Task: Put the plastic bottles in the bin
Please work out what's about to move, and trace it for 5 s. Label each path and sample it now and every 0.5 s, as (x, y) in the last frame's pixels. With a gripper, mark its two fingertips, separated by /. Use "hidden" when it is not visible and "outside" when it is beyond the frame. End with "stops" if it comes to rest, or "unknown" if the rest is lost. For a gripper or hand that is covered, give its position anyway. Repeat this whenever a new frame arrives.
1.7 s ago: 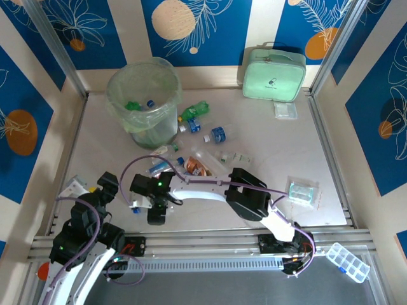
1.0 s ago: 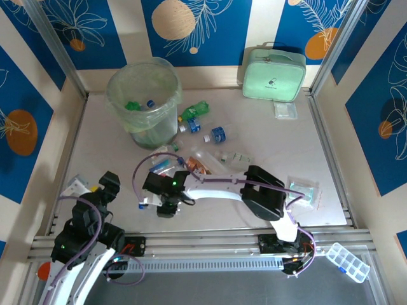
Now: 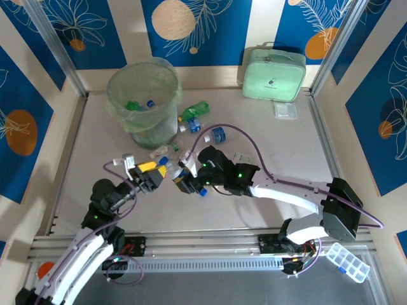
clear bottle with blue cap and blue label: (179, 176) (176, 178) (176, 178) (177, 178) (167, 164) (150, 141) (143, 79) (151, 96) (154, 103) (154, 105) (155, 106)
robot's left gripper: (156, 163)/(164, 166) (168, 160)/(170, 162) (168, 161)/(170, 165) (167, 162)/(169, 164) (154, 156)/(157, 157) (130, 120)/(136, 119) (118, 56)/(124, 52) (142, 75)/(147, 72) (152, 94)/(156, 91) (150, 96)/(161, 86) (138, 78)/(152, 69)
robot's right gripper: (178, 182)/(183, 173) (175, 187)/(180, 179) (176, 185)/(181, 177) (175, 186)/(181, 177) (172, 189)/(186, 169) (180, 181)/(198, 164) (189, 169)/(209, 155) (210, 151)/(232, 146) (207, 156)/(229, 149) (202, 158)/(224, 150) (202, 157)/(224, 149)

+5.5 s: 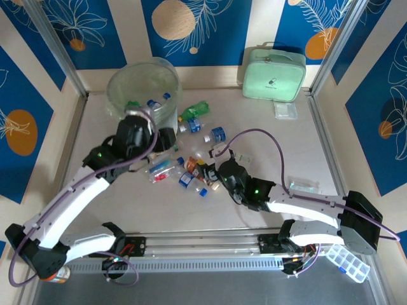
large clear bottle with white cap: (209, 162) (210, 163) (210, 164) (211, 165) (211, 165) (211, 165) (209, 163) (202, 161) (182, 161) stops
robot's left gripper: (156, 135)/(171, 132) (168, 162)/(182, 163) (154, 161)/(169, 160) (157, 162)/(171, 161) (157, 162)/(171, 161) (156, 161)/(170, 160) (154, 160)/(169, 159) (155, 161)/(174, 162) (165, 160)/(181, 163) (179, 160)/(186, 162) (176, 158)/(182, 162)
robot's right gripper: (203, 159)/(220, 151) (202, 157)/(217, 150) (208, 159)/(223, 153) (206, 170)/(220, 161) (209, 172)/(223, 162) (210, 172)/(222, 164) (211, 174)/(220, 167) (207, 171)/(215, 164) (187, 172)/(195, 163) (188, 174)/(195, 166) (182, 177)/(198, 160)

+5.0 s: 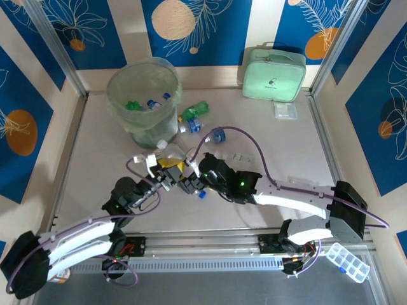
clear bottle with blue cap and blue label: (155, 106) (155, 106) (155, 106) (155, 106) (155, 106) (155, 105) (154, 102) (152, 99) (151, 97) stops
large clear bottle with white cap: (180, 160) (168, 132) (156, 104) (146, 82) (143, 88) (141, 102) (139, 105) (136, 107) stops
robot's left gripper: (176, 158)/(182, 162) (152, 155)/(161, 157) (151, 122)/(162, 123) (130, 70)/(140, 64) (134, 81)/(144, 76) (135, 102)/(145, 98) (133, 111)/(147, 104) (133, 102)/(151, 90) (120, 118)/(143, 110) (136, 158)/(153, 154) (139, 156)/(161, 157)
robot's right gripper: (182, 177)/(198, 160) (191, 170)/(208, 153) (207, 161)/(227, 151) (206, 161)/(227, 152) (205, 163)/(226, 153) (204, 162)/(225, 152) (203, 163)/(223, 152) (202, 163)/(223, 152) (213, 155)/(235, 147) stops

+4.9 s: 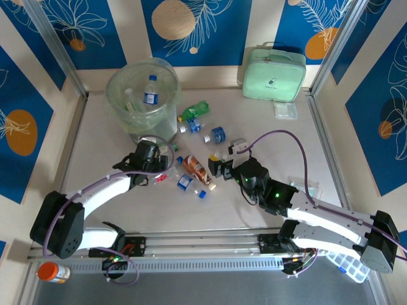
clear bottle with green and cream labels: (164, 152) (168, 150) (172, 148) (175, 146) (174, 144) (175, 142) (179, 141) (181, 141) (181, 141) (186, 140) (202, 140)
robot's left gripper: (140, 158)/(161, 159) (144, 152)/(164, 152) (155, 155)/(171, 155) (162, 153)/(177, 156) (160, 148)/(173, 151) (159, 151)/(172, 153) (168, 153)/(179, 155) (172, 151)/(181, 153) (170, 153)/(180, 154) (165, 153)/(181, 158) (190, 159)/(200, 168)
robot's right gripper: (214, 155)/(235, 147) (213, 156)/(234, 148) (212, 157)/(232, 149) (210, 159)/(231, 151) (210, 159)/(230, 151) (213, 156)/(234, 150) (207, 150)/(223, 153) (180, 143)/(194, 149) (178, 143)/(185, 147) (181, 146)/(189, 149) (199, 146)/(205, 145)

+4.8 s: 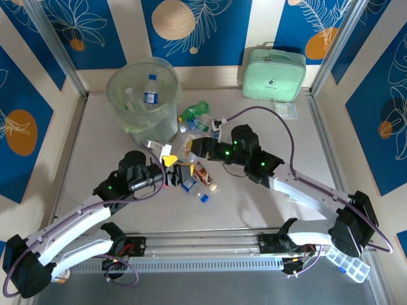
clear bottle with green and cream labels: (195, 137) (212, 144) (216, 147) (216, 146) (201, 129) (161, 100) (153, 86) (154, 95) (155, 101) (156, 104) (157, 106)
robot's left gripper: (177, 158)/(192, 165) (206, 160)/(210, 166) (212, 161)/(213, 165) (213, 160)/(214, 164) (198, 145)/(204, 149) (149, 110)/(161, 107) (144, 95)/(157, 91) (147, 93)/(158, 86) (153, 102)/(166, 93) (151, 106)/(168, 94) (135, 109)/(159, 100)
robot's right gripper: (189, 144)/(196, 145) (208, 152)/(212, 150) (213, 153)/(215, 151) (213, 152)/(214, 150) (221, 151)/(229, 146) (223, 152)/(239, 150) (221, 156)/(239, 153) (218, 156)/(237, 153) (219, 156)/(238, 153) stops

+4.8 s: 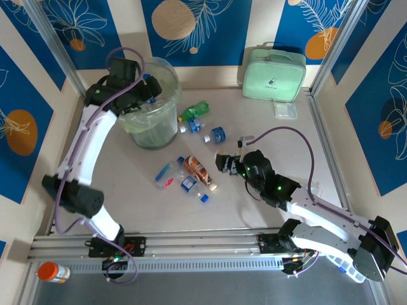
slim clear bottle with white cap: (234, 158) (234, 158) (234, 158) (234, 159) (235, 161) (235, 163) (232, 163) (234, 163) (234, 163) (228, 163) (210, 161)
robot's left gripper: (136, 101)/(156, 89) (147, 140)/(171, 138) (149, 164)/(172, 162) (132, 163)/(152, 156) (130, 165)/(149, 159) (130, 164)/(149, 158) (130, 164)/(149, 158) (129, 165)/(148, 158) (129, 165)/(148, 158) (129, 162)/(149, 157) (167, 159)/(182, 165)
robot's right gripper: (221, 154)/(240, 151) (221, 154)/(240, 151) (237, 147)/(255, 153) (229, 140)/(249, 139) (230, 146)/(250, 144) (223, 160)/(242, 156) (227, 168)/(242, 163) (229, 172)/(246, 166) (234, 174)/(246, 169) (230, 166)/(241, 162) (207, 171)/(213, 165)

